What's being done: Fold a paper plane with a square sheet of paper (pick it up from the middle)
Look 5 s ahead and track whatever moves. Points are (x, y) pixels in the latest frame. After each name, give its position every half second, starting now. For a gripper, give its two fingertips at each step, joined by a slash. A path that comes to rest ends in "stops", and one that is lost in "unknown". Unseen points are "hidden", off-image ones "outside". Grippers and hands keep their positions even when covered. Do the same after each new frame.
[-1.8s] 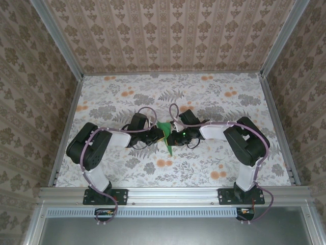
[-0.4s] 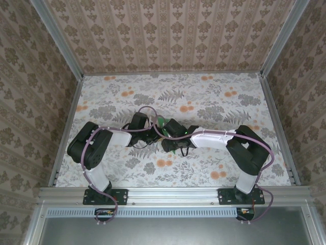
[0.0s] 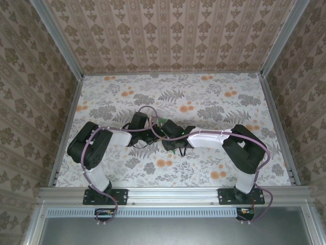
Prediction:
green folded paper: (166, 132) (167, 132) (167, 132) (165, 133) (164, 134) (163, 135) (163, 135) (162, 135) (162, 135) (161, 136) (161, 137)
robot's right gripper: (166, 144)/(172, 141) (170, 143)/(171, 142) (171, 142)/(171, 142) (168, 141)/(168, 141) (168, 145)/(168, 145) (167, 145)/(167, 145) (166, 145)/(169, 145) stops

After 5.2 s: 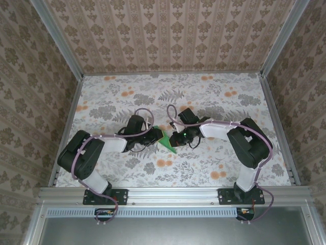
robot's left gripper: (162, 137)/(164, 136) (159, 141)/(161, 139) (159, 141)/(161, 139) (159, 141)/(161, 139) (160, 141)/(162, 140) (160, 141)/(162, 140) (160, 141)/(162, 140) (160, 140)/(162, 139) (161, 140)/(161, 140) stops
robot's right gripper: (170, 145)/(170, 145) (168, 147)/(170, 146) (168, 148)/(170, 147) (168, 150)/(168, 149) (166, 149)/(169, 147) (165, 148)/(169, 145) (166, 147)/(167, 145) stops

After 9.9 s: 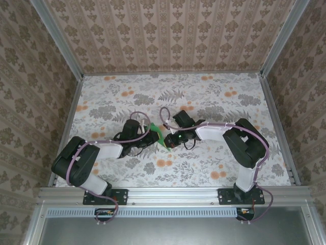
robot's left gripper: (159, 137)/(160, 137) (162, 139)/(162, 138) (162, 140)/(162, 140) (162, 140)/(162, 140) (161, 140)/(162, 140) (162, 140)/(162, 140) (161, 140)/(161, 140) (161, 140)/(162, 140) (162, 140)/(162, 140) (159, 133)/(159, 133) (153, 132)/(153, 132)

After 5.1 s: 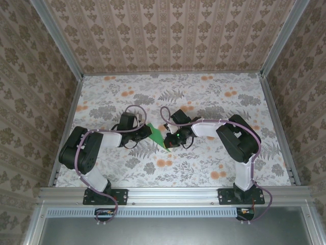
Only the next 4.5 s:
robot's left gripper: (151, 132)/(151, 132) (149, 133)/(149, 133) (139, 132)/(139, 132) (148, 129)/(148, 129) (159, 139)/(159, 139) (154, 137)/(154, 137) (141, 130)/(141, 130) (157, 129)/(157, 129) (149, 129)/(149, 129) (142, 128)/(142, 128)

